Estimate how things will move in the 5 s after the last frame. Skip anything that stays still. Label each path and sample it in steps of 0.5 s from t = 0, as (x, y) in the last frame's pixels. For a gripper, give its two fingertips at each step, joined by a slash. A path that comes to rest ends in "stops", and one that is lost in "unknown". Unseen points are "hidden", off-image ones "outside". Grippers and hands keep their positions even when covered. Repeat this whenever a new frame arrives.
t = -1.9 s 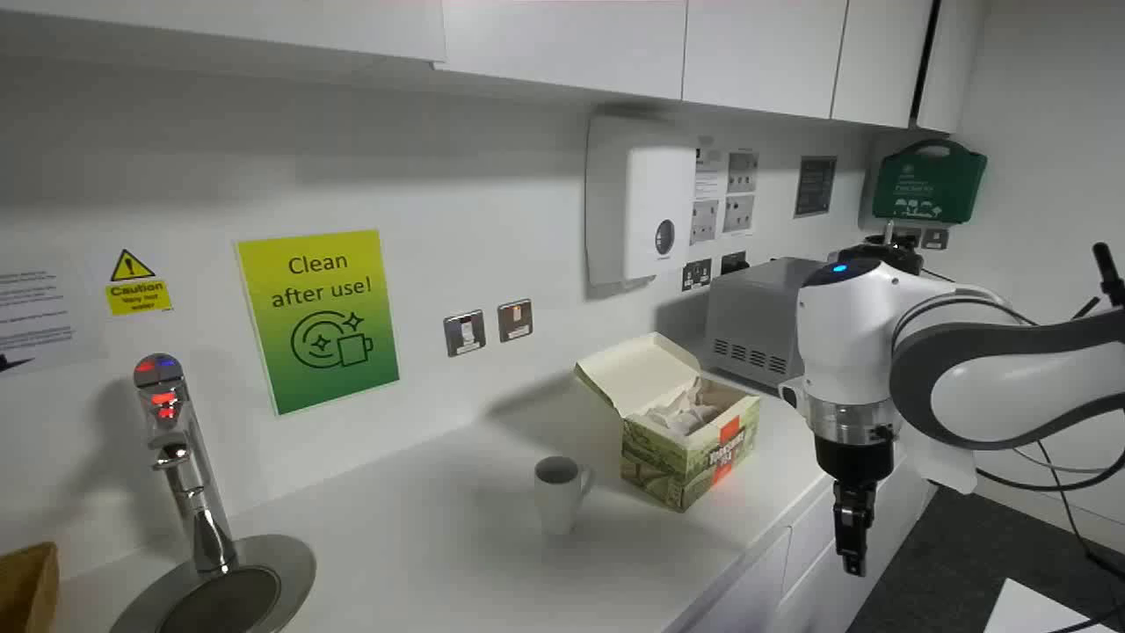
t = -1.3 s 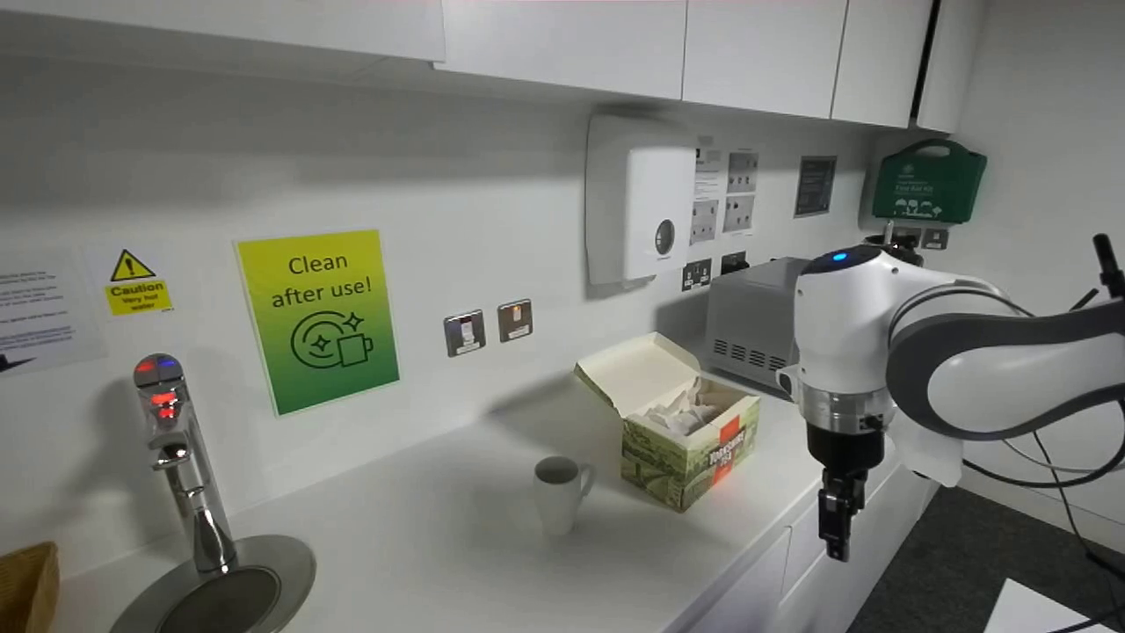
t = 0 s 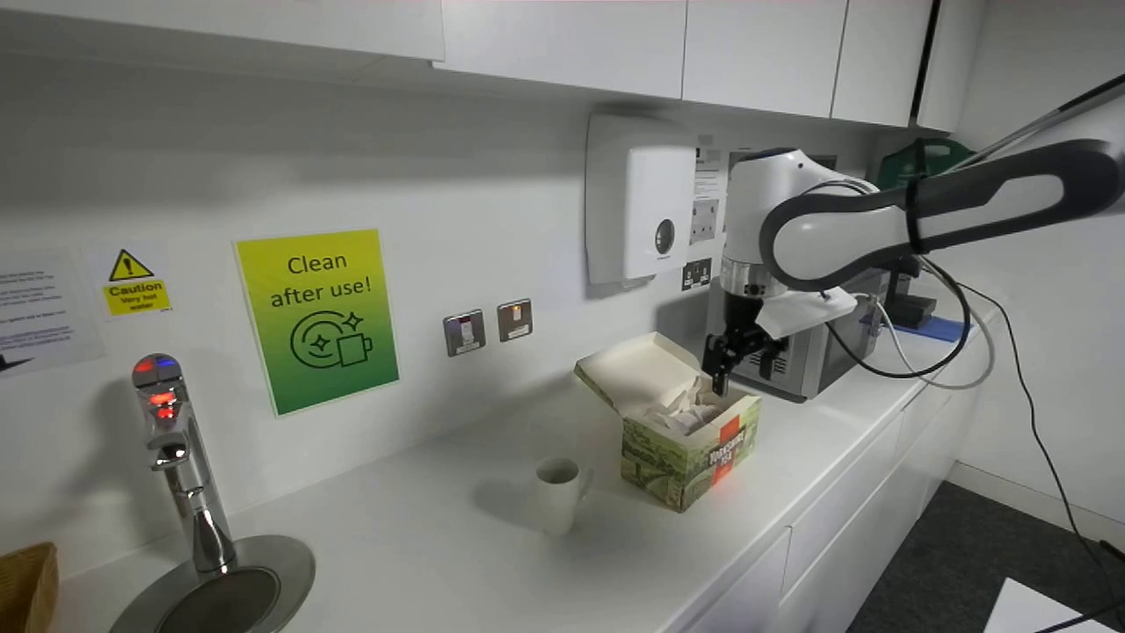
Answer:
gripper: (762, 377)/(721, 394) (762, 380)/(720, 398) (753, 380)/(711, 398) (728, 382)/(686, 399) (712, 397)/(670, 414) (706, 401)/(666, 419) (701, 405)/(661, 424) (702, 407)/(665, 424) (694, 416)/(679, 423) (687, 419)/(686, 420) (677, 398)/(677, 399)

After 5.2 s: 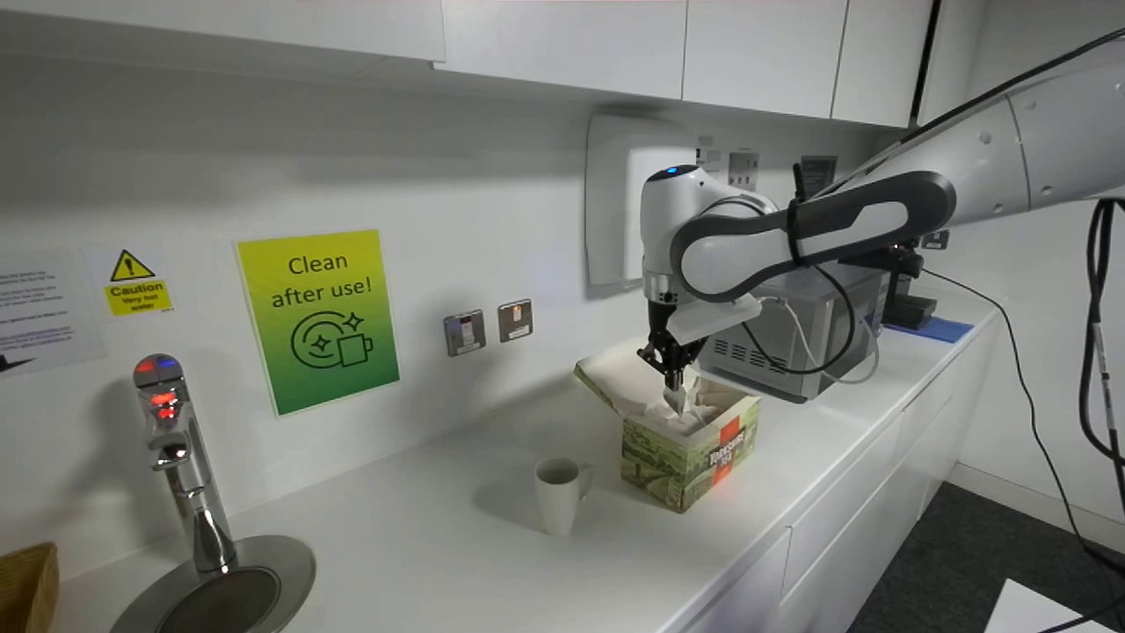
white tea bag: (675, 399) (644, 408) (612, 417) (590, 432) (570, 443) (557, 444) (553, 451) (553, 461) (555, 467) (559, 471) (562, 474)
gripper: (673, 387)/(672, 387) (652, 390)/(652, 390) (613, 405)/(613, 405) (585, 426)/(585, 426) (567, 429)/(567, 430) (553, 432)/(553, 433) (550, 436)/(550, 437) (551, 448)/(550, 448) (551, 453)/(551, 453) (562, 459)/(561, 459) (568, 460)/(568, 461)

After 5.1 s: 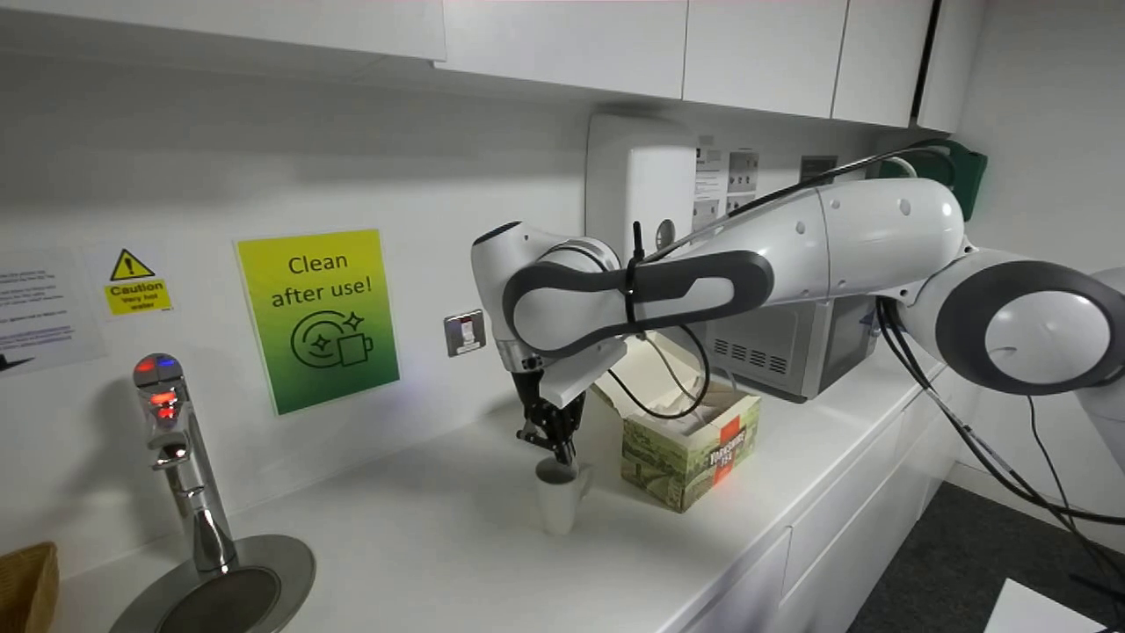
gripper: (568, 461)/(568, 462) (569, 466)/(569, 466) (575, 466)/(566, 475) (580, 446)/(550, 474) (582, 405)/(543, 437) (651, 359)/(613, 384) (709, 359)/(671, 379) (715, 367)/(677, 388) stops

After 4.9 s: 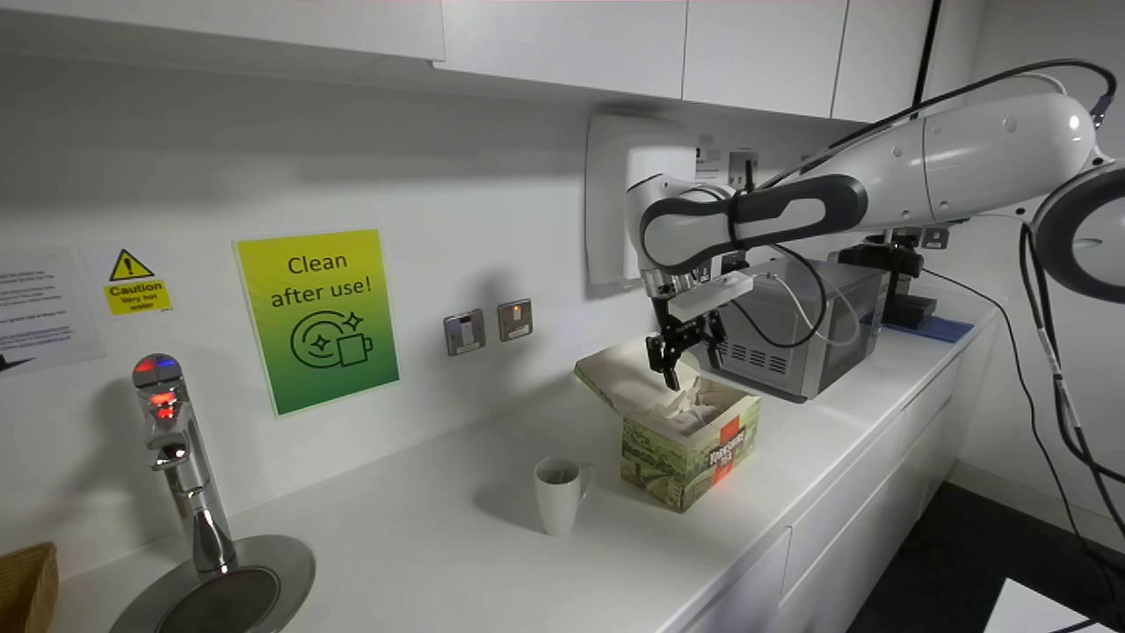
gripper: (715, 368)/(677, 389) (715, 368)/(677, 389) (715, 368)/(677, 389) (711, 379)/(673, 401) (706, 383)/(669, 405) (715, 377)/(678, 398) (720, 374)/(689, 396) (712, 380)/(683, 404) (713, 389)/(684, 413) (714, 392)/(686, 416) (721, 383)/(692, 406)

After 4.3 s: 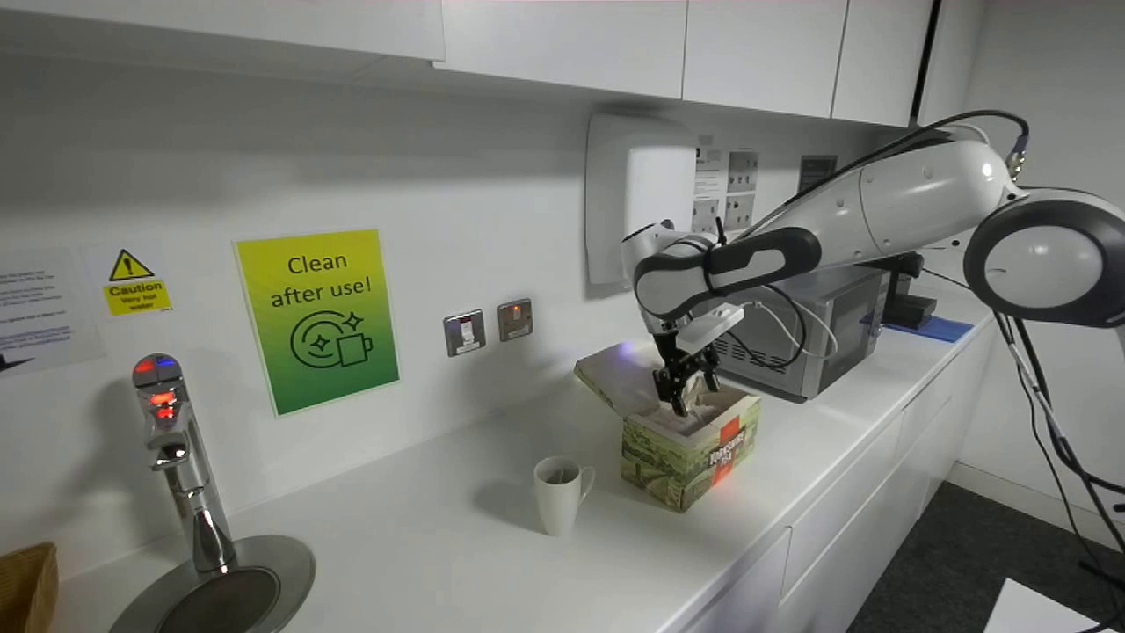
gripper: (713, 391)/(685, 415) (717, 386)/(689, 410) (727, 382)/(698, 405) (730, 386)/(701, 409) (729, 394)/(705, 412) (729, 403)/(712, 417) (734, 399)/(709, 419) (734, 403)/(710, 422) (727, 412)/(720, 419) (719, 412)/(719, 413) (710, 398)/(709, 399)

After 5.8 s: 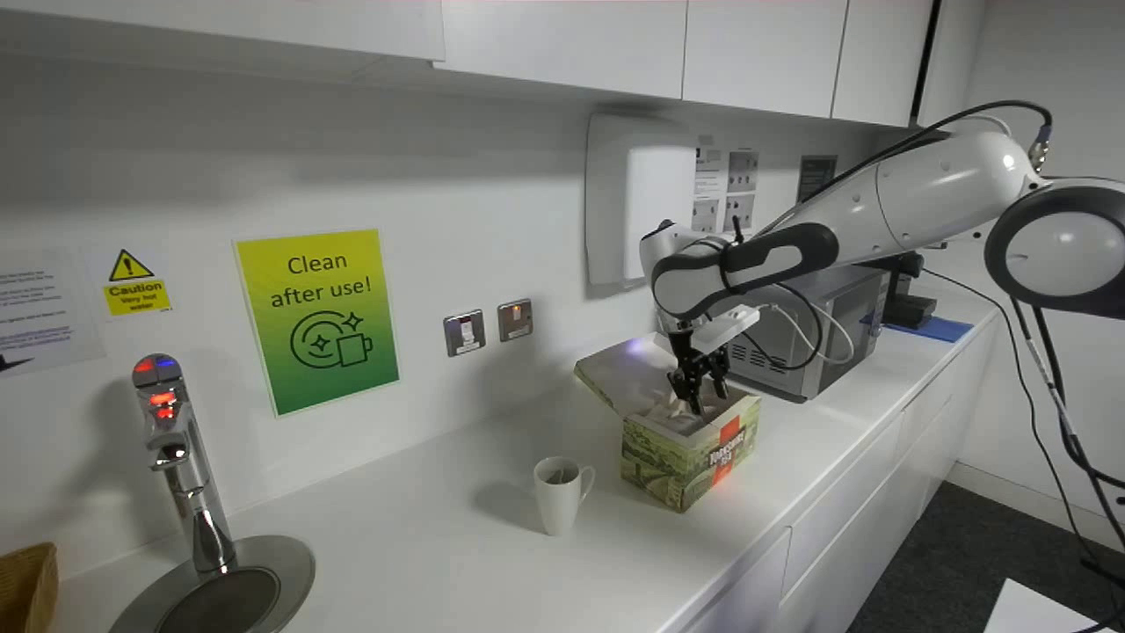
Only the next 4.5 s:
white tea bag: (705, 417) (706, 419) (709, 422) (711, 423) (712, 416) (712, 406) (712, 406) (712, 405) (711, 400) (710, 390)
gripper: (722, 397)/(701, 413) (725, 406)/(700, 425) (723, 410)/(704, 426) (715, 417)/(712, 420) (713, 408)/(710, 411) (710, 395)/(707, 398) (711, 394)/(706, 399) (709, 396)/(708, 397) (708, 386)/(707, 388) (708, 378)/(705, 380)

